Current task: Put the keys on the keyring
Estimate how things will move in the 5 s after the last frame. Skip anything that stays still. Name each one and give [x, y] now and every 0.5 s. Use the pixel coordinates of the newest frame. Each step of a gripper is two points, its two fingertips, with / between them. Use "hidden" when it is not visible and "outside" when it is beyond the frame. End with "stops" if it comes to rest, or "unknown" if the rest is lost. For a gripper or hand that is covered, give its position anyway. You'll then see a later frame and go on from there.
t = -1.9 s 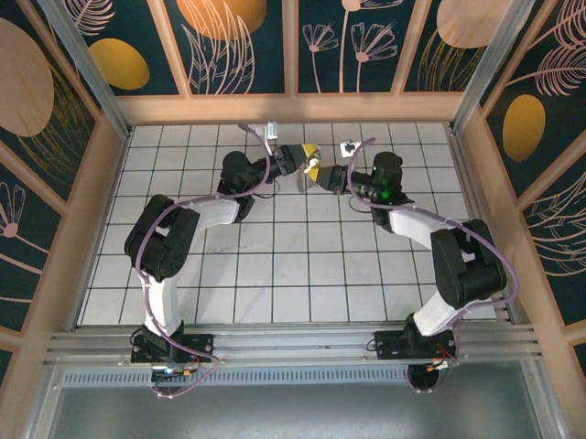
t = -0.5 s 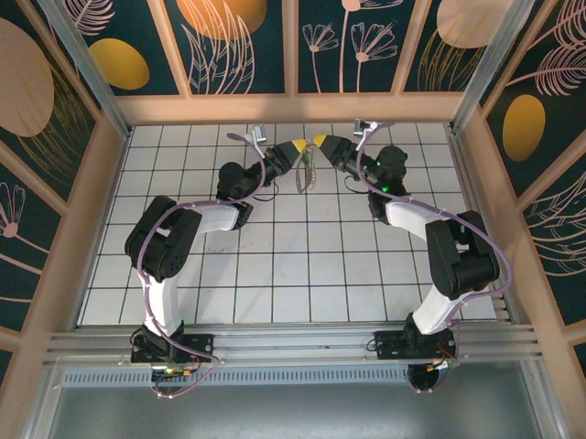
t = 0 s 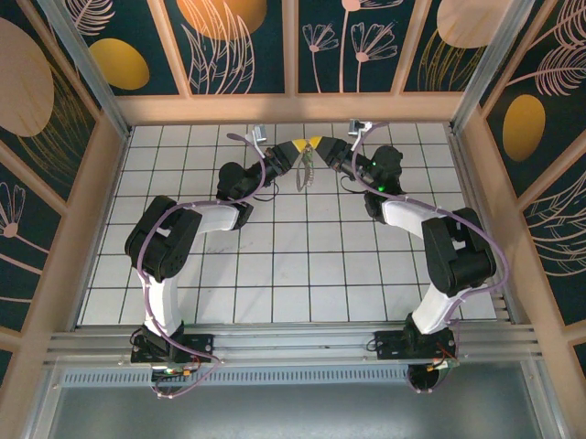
keyring with metal holder and green key: [305, 167] [303, 166] [304, 167] [327, 167] [322, 173] [314, 175] [310, 175] [312, 175] stops
robot's left gripper: [305, 142]/[305, 142] [305, 142]/[305, 142] [305, 144]/[306, 143] [298, 142]/[302, 142] [309, 147]/[313, 148] [313, 151]/[315, 152] stops
robot's right gripper: [312, 139]/[313, 140] [308, 137]/[309, 137] [311, 137]/[311, 137] [329, 140]/[329, 140] [322, 146]/[322, 146] [315, 148]/[315, 148] [314, 147]/[314, 147] [313, 147]/[313, 147] [325, 146]/[327, 147] [333, 167]/[338, 167] [321, 166]/[327, 164]

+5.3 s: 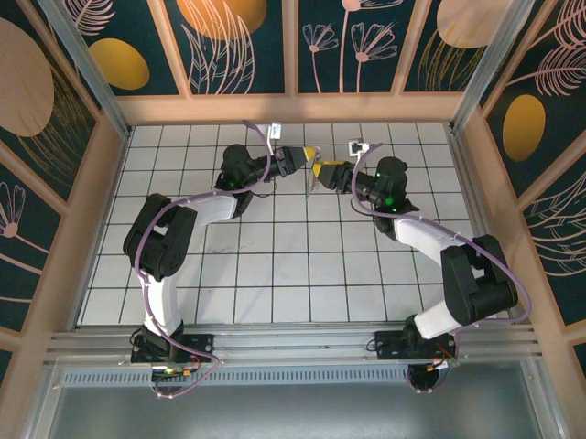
keyring with metal holder and green key: [313, 173] [311, 170] [312, 170] [313, 170] [311, 169] [309, 168] [303, 162] [309, 166] [312, 171] stops
robot's right gripper: [315, 166]/[322, 164] [315, 171]/[315, 171] [314, 175]/[319, 173] [320, 177]/[330, 174] [314, 162]/[320, 161] [312, 166]/[313, 166] [305, 165]/[305, 165] [302, 168]/[303, 167] [330, 169]/[335, 167] [334, 146]/[338, 146] [320, 147]/[322, 147]

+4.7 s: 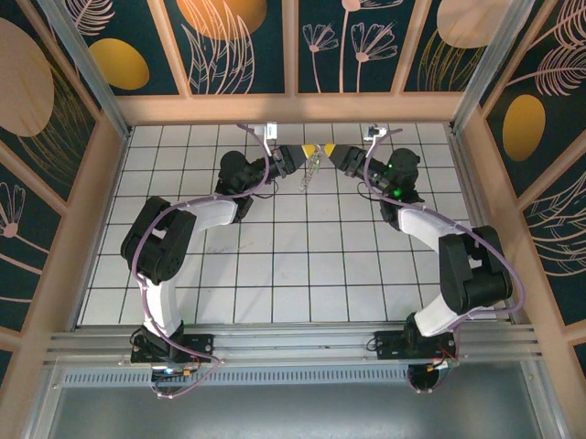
robot's left gripper: [313, 147]/[313, 147] [314, 148]/[314, 148] [315, 148]/[315, 148] [315, 149]/[316, 149] [317, 150]/[317, 150] [317, 150]/[318, 151] [306, 138]/[311, 141] [313, 144]/[315, 147] stops
robot's right gripper: [327, 146]/[330, 146] [320, 146]/[322, 146] [333, 141]/[336, 141] [323, 147]/[324, 147] [320, 145]/[321, 145] [322, 145]/[322, 145] [326, 138]/[326, 138] [318, 140]/[318, 140] [315, 140]/[315, 140] stops

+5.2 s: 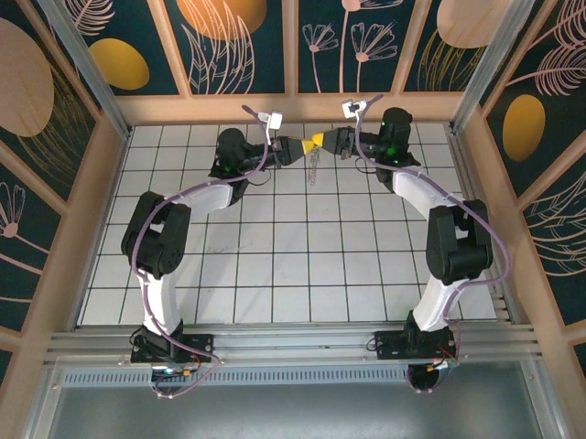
keyring with metal holder and green key: [313, 166] [311, 168] [314, 168] [317, 168] [316, 167] [313, 165] [310, 164] [306, 163] [310, 164] [319, 166] [326, 167]
robot's right gripper: [314, 137]/[314, 137] [313, 137]/[313, 137] [315, 135]/[316, 135] [342, 148]/[345, 148] [327, 156]/[330, 155] [326, 153]/[326, 153] [323, 154]/[323, 153] [318, 151]/[318, 151] [311, 148]/[312, 148] [311, 158]/[320, 155] [349, 137]/[356, 136]

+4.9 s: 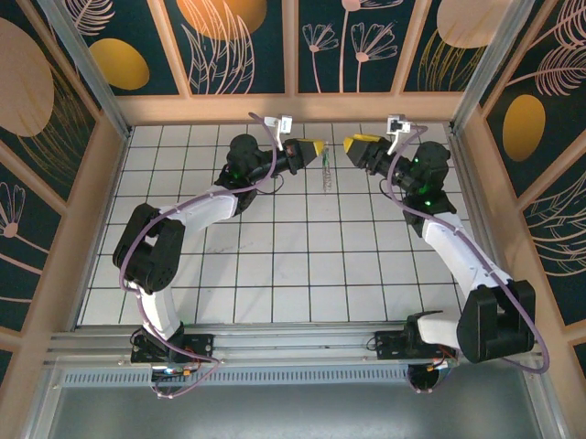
keyring with metal holder and green key: [326, 167] [324, 165] [324, 165] [326, 168] [326, 166] [327, 156] [321, 152] [321, 152] [314, 158] stops
robot's left gripper: [322, 144]/[322, 144] [324, 141]/[324, 141] [325, 141]/[325, 141] [325, 143]/[325, 143] [324, 143]/[324, 143] [314, 138]/[319, 142] [307, 120]/[312, 127] [311, 131]/[314, 136] [314, 130]/[316, 134] stops
robot's right gripper: [347, 139]/[354, 137] [342, 141]/[345, 140] [331, 144]/[333, 142] [330, 139]/[332, 138] [328, 139]/[328, 139] [334, 132]/[334, 131] [325, 127]/[325, 127] [321, 127]/[321, 127] stops

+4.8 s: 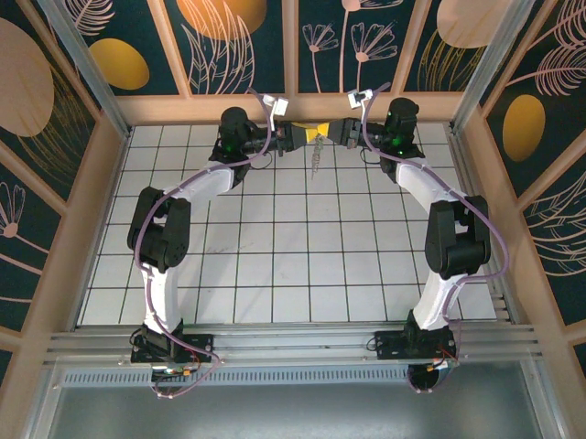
keyring with metal holder and green key: [317, 156] [321, 158] [322, 157] [323, 158] [323, 160] [323, 159] [319, 157] [313, 159] [317, 161] [324, 164] [332, 167]
robot's left gripper: [316, 132]/[316, 132] [320, 134]/[320, 134] [321, 133]/[321, 133] [322, 135]/[322, 135] [322, 135]/[322, 135] [323, 135]/[323, 135] [322, 135]/[322, 135] [322, 134]/[322, 134] [322, 133]/[322, 133] [326, 137]/[326, 137] [328, 139]/[328, 139]
robot's right gripper: [318, 128]/[318, 128] [324, 127]/[327, 127] [347, 140]/[350, 141] [330, 144]/[334, 141] [336, 142]/[340, 140] [329, 144]/[332, 143] [329, 146]/[329, 146] [324, 145]/[324, 145] [319, 145]/[325, 143] [355, 128]/[361, 126] [342, 136]/[345, 134]

